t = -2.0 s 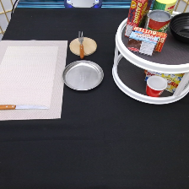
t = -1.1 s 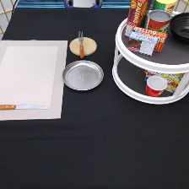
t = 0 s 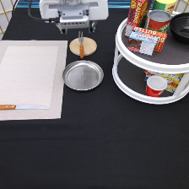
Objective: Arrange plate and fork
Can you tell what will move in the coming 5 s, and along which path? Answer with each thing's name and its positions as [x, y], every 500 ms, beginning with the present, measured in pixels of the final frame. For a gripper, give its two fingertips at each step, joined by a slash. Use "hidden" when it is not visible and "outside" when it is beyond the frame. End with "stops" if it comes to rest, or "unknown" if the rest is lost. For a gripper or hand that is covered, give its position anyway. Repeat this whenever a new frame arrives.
round metal plate: [83, 75] [83, 75] [83, 75] [83, 75] [83, 75] [82, 75] [75, 76] [63, 76] [49, 76] [39, 76] [29, 76]
gripper: [66, 33]/[89, 32] [66, 48]/[88, 47] [67, 61]/[87, 61] [69, 70]/[89, 69] [70, 74]/[90, 74] [69, 77]/[88, 76] [61, 78]/[81, 78] [48, 77]/[67, 78] [35, 79]/[54, 81] [22, 79]/[41, 80] [12, 76]/[31, 78]

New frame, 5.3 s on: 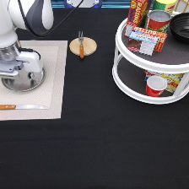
gripper: [10, 75]/[30, 77] [13, 72]/[34, 73] [21, 60]/[44, 61] [33, 49]/[55, 48] [48, 44]/[70, 43] [61, 41]/[82, 39] [65, 40]/[84, 38] [70, 41]/[89, 40] [72, 45]/[89, 43] [73, 49]/[90, 47] [73, 49]/[90, 48]

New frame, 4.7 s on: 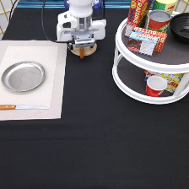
fork with wooden handle: [82, 45] [82, 45] [82, 44] [74, 41] [63, 37] [52, 35] [50, 36] [50, 36] [51, 36] [52, 35] [50, 35]
gripper: [73, 49]/[90, 47] [76, 50]/[87, 48] [80, 49]/[83, 49] [75, 43]/[78, 42] [62, 40]/[65, 40] [49, 41]/[52, 41] [45, 40]/[48, 40] [45, 39]/[48, 40] [47, 39]/[48, 40] [48, 37]/[49, 39] [48, 37]/[48, 38]

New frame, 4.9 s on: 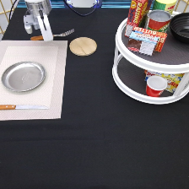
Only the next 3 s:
fork with wooden handle: [52, 35] [42, 34] [34, 39] [33, 43] [35, 45] [34, 46] [34, 47]
gripper: [48, 37]/[49, 39] [38, 35]/[39, 37] [30, 39]/[29, 41] [29, 44]/[29, 46] [31, 45]/[31, 47] [30, 47]/[30, 49] [30, 46]/[29, 49]

